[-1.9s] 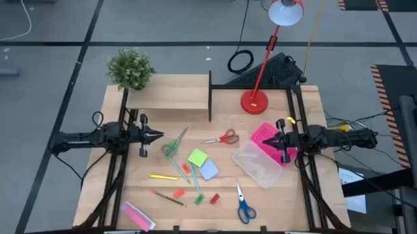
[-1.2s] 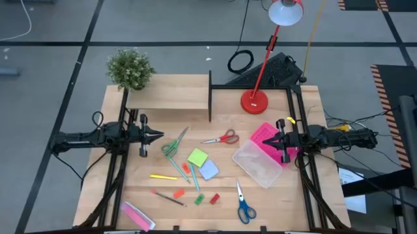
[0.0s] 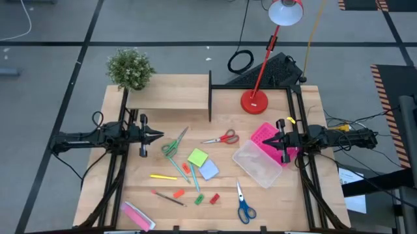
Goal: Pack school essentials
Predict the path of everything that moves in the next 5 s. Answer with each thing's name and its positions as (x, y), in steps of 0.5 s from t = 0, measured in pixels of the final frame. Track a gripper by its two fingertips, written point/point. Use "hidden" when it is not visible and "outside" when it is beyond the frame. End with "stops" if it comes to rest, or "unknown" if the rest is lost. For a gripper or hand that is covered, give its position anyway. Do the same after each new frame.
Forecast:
robot's left gripper: (164, 134)/(164, 136) (164, 134)/(164, 136) (164, 134)/(164, 136) (164, 134)/(164, 136) (164, 134)/(164, 136) (164, 134)/(164, 136) (164, 134)/(164, 136) (164, 134)/(164, 136) (164, 135)/(163, 136) (152, 129)/(152, 131) (164, 131)/(164, 133)
robot's right gripper: (262, 143)/(262, 143) (262, 143)/(262, 143) (262, 143)/(262, 143) (262, 143)/(262, 143) (263, 141)/(263, 141) (264, 135)/(264, 135) (258, 129)/(258, 129) (248, 139)/(248, 139) (244, 152)/(244, 152) stops

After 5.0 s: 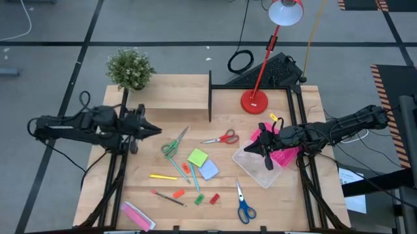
robot's left gripper: (164, 131)/(164, 133) (173, 139)/(173, 141) stops
robot's right gripper: (244, 150)/(244, 150) (240, 144)/(240, 144) (233, 137)/(233, 137) (230, 137)/(230, 137) (229, 133)/(229, 133) (228, 136)/(228, 131) (228, 138)/(228, 132) (230, 139)/(229, 133) stops

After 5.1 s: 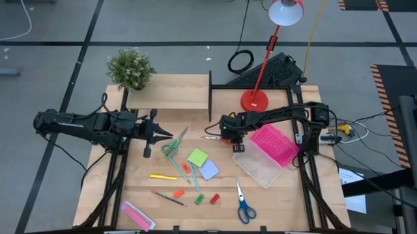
red-handled scissors: (225, 138) (229, 140) (237, 152) (247, 165) (255, 170) stops
robot's left gripper: (173, 136)/(173, 138) (173, 136)/(173, 138) (174, 136)/(173, 137) (174, 136)/(173, 137) (174, 136)/(173, 137) (174, 136)/(173, 137) (174, 136)/(173, 137) (174, 136)/(173, 137) (172, 137)/(172, 139) (167, 135)/(167, 136) (170, 158)/(170, 159)
robot's right gripper: (231, 139)/(231, 135) (229, 139)/(229, 136) (241, 156)/(241, 152) (258, 171)/(259, 168) (266, 175)/(267, 171) (266, 176)/(267, 173) (262, 178)/(264, 175) (263, 179)/(266, 174) (252, 163)/(254, 157) (243, 162)/(244, 155) (244, 164)/(244, 156)

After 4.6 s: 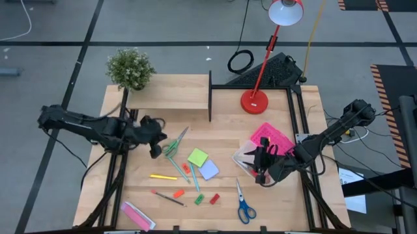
green-handled scissors: (174, 144) (174, 144) (174, 144) (174, 144) (174, 144) (174, 144) (174, 144) (177, 145) (185, 145) (200, 143) (224, 139)
robot's left gripper: (167, 137)/(167, 138) (169, 161)/(170, 162) (174, 167)/(175, 170) (168, 153)/(173, 158) (168, 145)/(173, 150) (166, 146)/(170, 151) (166, 147)/(169, 152) (168, 148)/(170, 151) (179, 150)/(180, 153) (194, 143)/(194, 147) (217, 135)/(216, 139)
robot's right gripper: (243, 162)/(244, 155) (244, 164)/(244, 157) (242, 170)/(242, 162) (242, 170)/(242, 163) (242, 170)/(242, 163) (242, 170)/(242, 163) (242, 170)/(242, 163) (241, 169)/(241, 162) (241, 167)/(241, 160) (249, 169)/(249, 161) (253, 156)/(254, 148)

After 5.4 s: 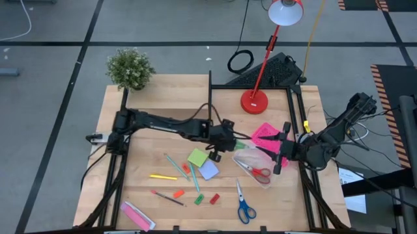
green-handled scissors: (242, 146) (246, 151) (250, 157) stops
robot's left gripper: (232, 141)/(231, 145) (243, 152)/(241, 156) (247, 157)/(245, 161) (246, 158)/(244, 161) (246, 156)/(243, 161) (246, 153)/(244, 159) (229, 152)/(227, 155) (215, 151)/(215, 152) (208, 164)/(208, 164) (209, 171)/(209, 171) (207, 174)/(207, 176)
robot's right gripper: (257, 146)/(259, 138) (257, 146)/(259, 137) (257, 146)/(259, 137) (257, 146)/(259, 138) (257, 146)/(259, 138) (256, 146)/(258, 138) (255, 153)/(257, 145) (252, 179)/(251, 171) (248, 202)/(248, 195) (248, 215)/(249, 208) (247, 222)/(250, 213)

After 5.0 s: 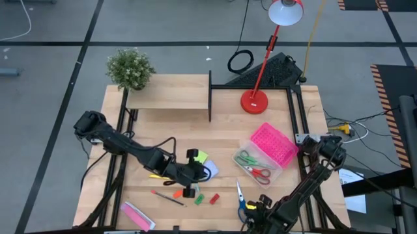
blue-handled scissors: (244, 205) (244, 205) (243, 205) (243, 205) (243, 205) (250, 196) (256, 179) (258, 170) stops
robot's left gripper: (207, 174)/(207, 176) (209, 177)/(209, 178) (211, 175)/(210, 177) (214, 168)/(213, 170) (213, 169)/(213, 170) (211, 176)/(210, 177) (205, 170)/(205, 172) (207, 162)/(207, 163) (207, 158)/(207, 159) stops
robot's right gripper: (247, 222)/(250, 213) (245, 217)/(250, 209) (248, 215)/(252, 208) (250, 212)/(252, 208) (251, 213)/(252, 210) (256, 205)/(258, 201) (266, 181)/(267, 178) (271, 174)/(272, 171) (271, 175)/(272, 171) (269, 175)/(269, 172) (268, 174)/(268, 170)

